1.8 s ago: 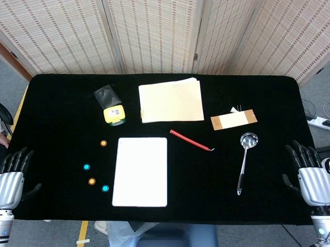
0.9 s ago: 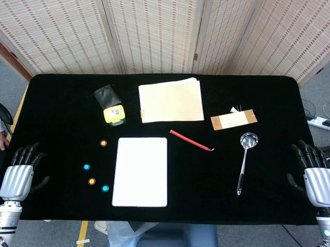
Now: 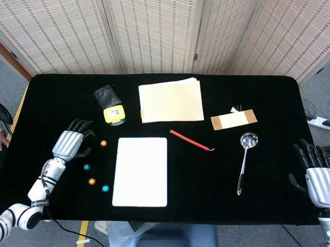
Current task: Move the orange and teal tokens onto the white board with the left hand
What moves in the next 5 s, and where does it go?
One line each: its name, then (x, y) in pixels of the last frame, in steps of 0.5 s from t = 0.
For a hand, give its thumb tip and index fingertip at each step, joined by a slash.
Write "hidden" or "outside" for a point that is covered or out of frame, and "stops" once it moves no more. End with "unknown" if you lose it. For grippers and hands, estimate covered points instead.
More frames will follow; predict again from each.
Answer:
orange token: (104, 143) (104, 143) (104, 143) (104, 143) (104, 144) (109, 147) (122, 156) (130, 160) stops
left robot hand: (90, 149)/(94, 136) (102, 148)/(104, 139) (103, 148)/(105, 139) (103, 148)/(105, 139) (104, 148)/(105, 140) (109, 152)/(110, 144) (121, 160)/(124, 152) (128, 165)/(133, 155) (111, 168)/(116, 158) (95, 181)/(99, 171) (91, 186)/(94, 177)

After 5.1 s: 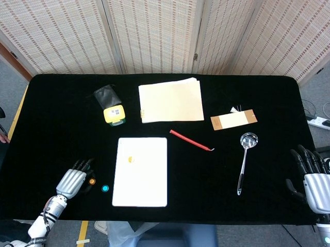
orange token: (92, 181) (93, 181) (109, 168) (126, 160) (139, 159) (142, 161) stops
left robot hand: (91, 186)/(94, 178) (92, 186)/(94, 178) (108, 173)/(111, 164) (125, 165)/(129, 157) (138, 163)/(142, 155) (141, 164)/(145, 156) (135, 160)/(140, 149) (107, 165)/(111, 155) (92, 171)/(94, 161) (88, 172)/(90, 163) (86, 171)/(88, 163)
right robot hand: (287, 180)/(291, 150) (288, 180)/(292, 150) (290, 180)/(295, 150) (292, 180)/(298, 150) (294, 180)/(299, 150) (295, 180)/(301, 151) (296, 180)/(302, 151) (291, 179)/(296, 150) stops

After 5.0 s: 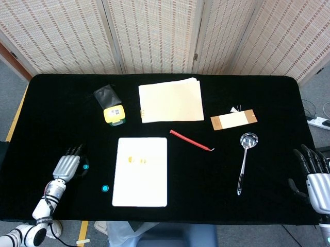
teal token: (86, 167) (102, 168) (124, 172) (128, 176) (130, 177) (130, 177) (130, 177) (130, 177) (130, 177) hidden hidden
teal token: (105, 188) (105, 188) (105, 188) (105, 188) (105, 188) (105, 188) (105, 188) (106, 188) (114, 180) (130, 177) (142, 178)
left robot hand: (86, 171)/(88, 163) (103, 172)/(105, 165) (124, 177)/(128, 169) (126, 180)/(131, 172) (118, 179)/(124, 170) (107, 189)/(114, 179) (104, 193)/(109, 184) (105, 193)/(108, 184) (113, 185)/(117, 177) (129, 181)/(134, 173) (141, 182)/(146, 175)

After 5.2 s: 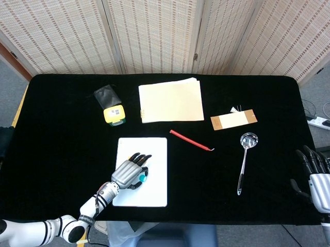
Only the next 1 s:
left robot hand: (141, 183)/(146, 175) (140, 181)/(150, 166) (98, 158)/(102, 138)
right robot hand: (291, 180)/(296, 150) (293, 180)/(299, 151) (297, 180)/(303, 151)

